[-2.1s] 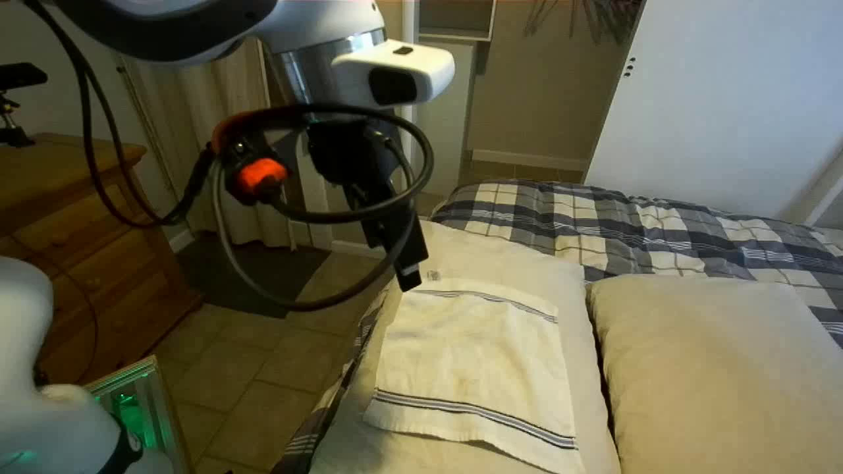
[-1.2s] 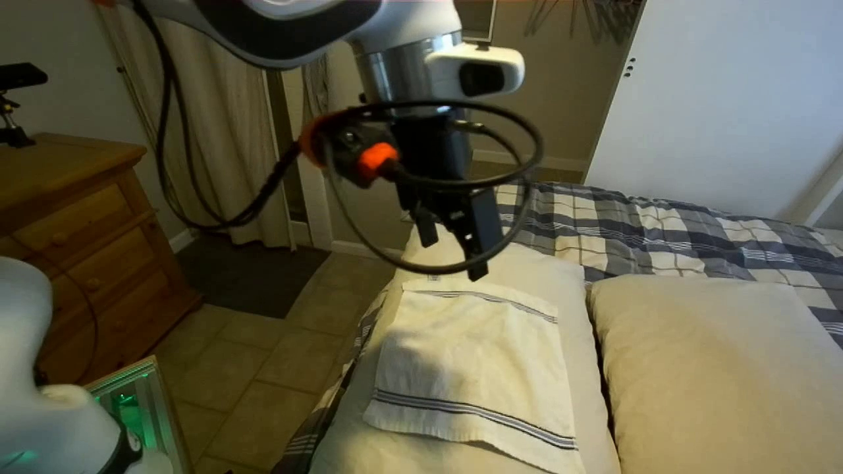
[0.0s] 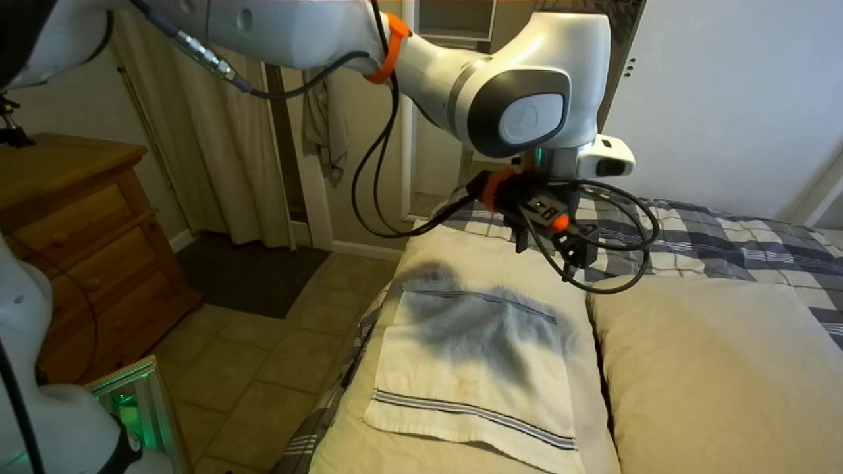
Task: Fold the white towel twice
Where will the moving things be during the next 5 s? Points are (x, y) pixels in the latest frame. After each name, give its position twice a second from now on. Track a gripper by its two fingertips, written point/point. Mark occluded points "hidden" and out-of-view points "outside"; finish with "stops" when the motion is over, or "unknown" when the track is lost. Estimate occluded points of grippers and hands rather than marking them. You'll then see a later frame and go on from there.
gripper: (569, 278)/(525, 253) (572, 285)/(529, 259) (570, 300)/(533, 273) (568, 309)/(534, 281) (570, 323)/(537, 296) (565, 321)/(548, 308) (561, 314)/(559, 312) (557, 296)/(554, 294) (549, 299)/(546, 297) (501, 308)/(499, 306) (476, 333)/(473, 331)

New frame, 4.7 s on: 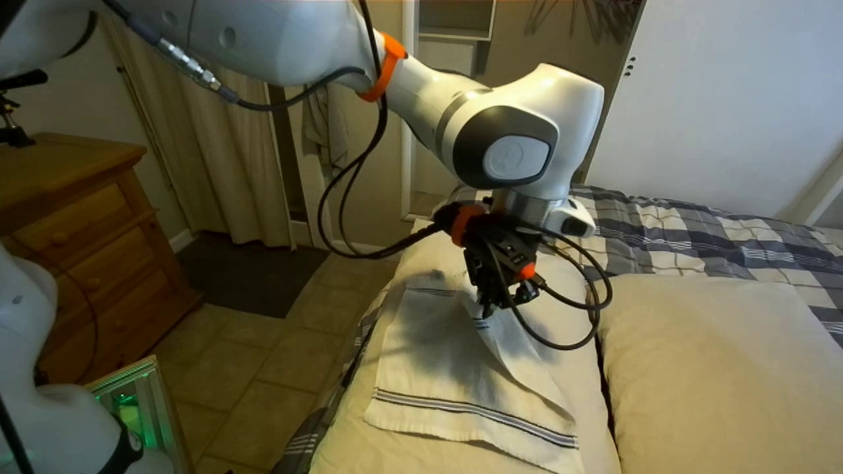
white towel with dark stripes: (465, 369) (459, 371) (455, 374) (452, 377) stops
gripper: (487, 318)/(485, 316) (467, 342)/(464, 340) (440, 342)/(437, 340) (417, 351)/(415, 348) (412, 358)/(400, 343) (434, 350)/(403, 316) (460, 286)/(422, 261) (452, 267)/(418, 248) (446, 268)/(409, 252) (439, 276)/(399, 263) (423, 290)/(392, 281)

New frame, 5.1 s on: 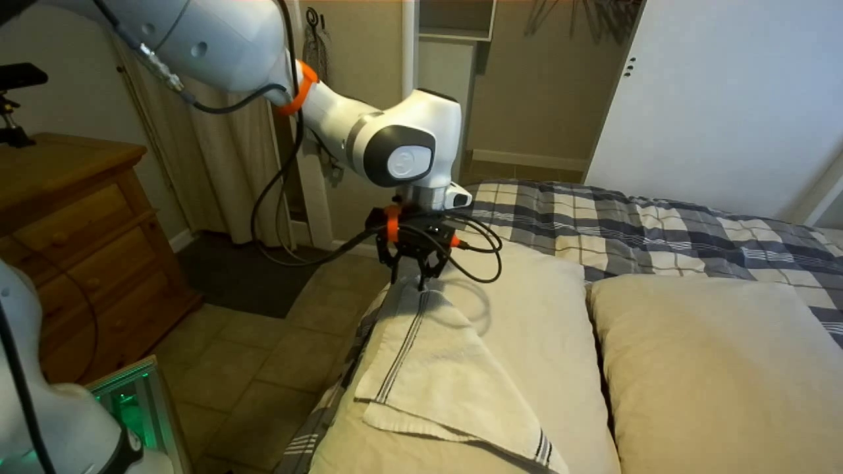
white towel with dark stripes: (448, 381) (448, 380) (449, 379) (452, 377) (454, 374) (454, 377) (454, 382) (456, 392) (458, 393) stops
gripper: (422, 290)/(397, 283) (431, 283)/(428, 282) (442, 278)/(441, 277) (463, 274)/(461, 274) (462, 261)/(461, 261) (468, 266)/(467, 266) (479, 282)/(477, 282) (494, 327)/(493, 326) (521, 363)/(519, 363) (526, 368)/(524, 367) (532, 379)/(530, 378)

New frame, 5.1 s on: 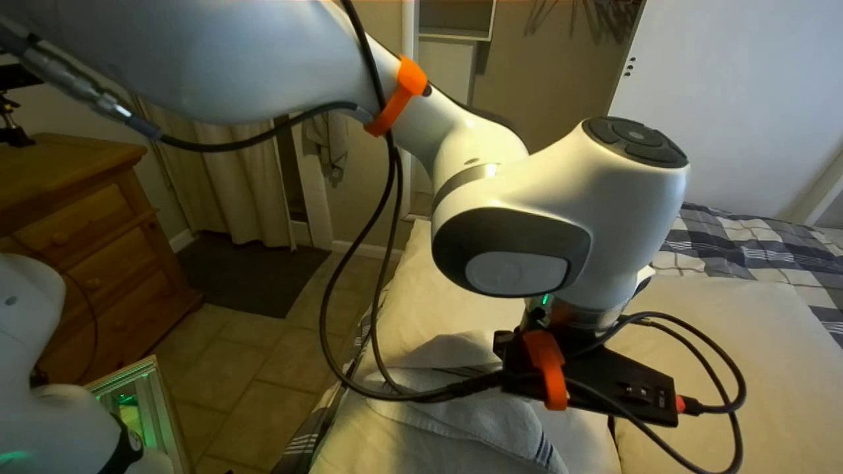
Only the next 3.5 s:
gripper: (537, 388)/(535, 388) (544, 425)/(542, 424) (564, 447)/(561, 446) (607, 472)/(561, 464) (661, 456)/(571, 444) (612, 391)/(533, 367) (595, 362)/(524, 334) (552, 343)/(490, 313)

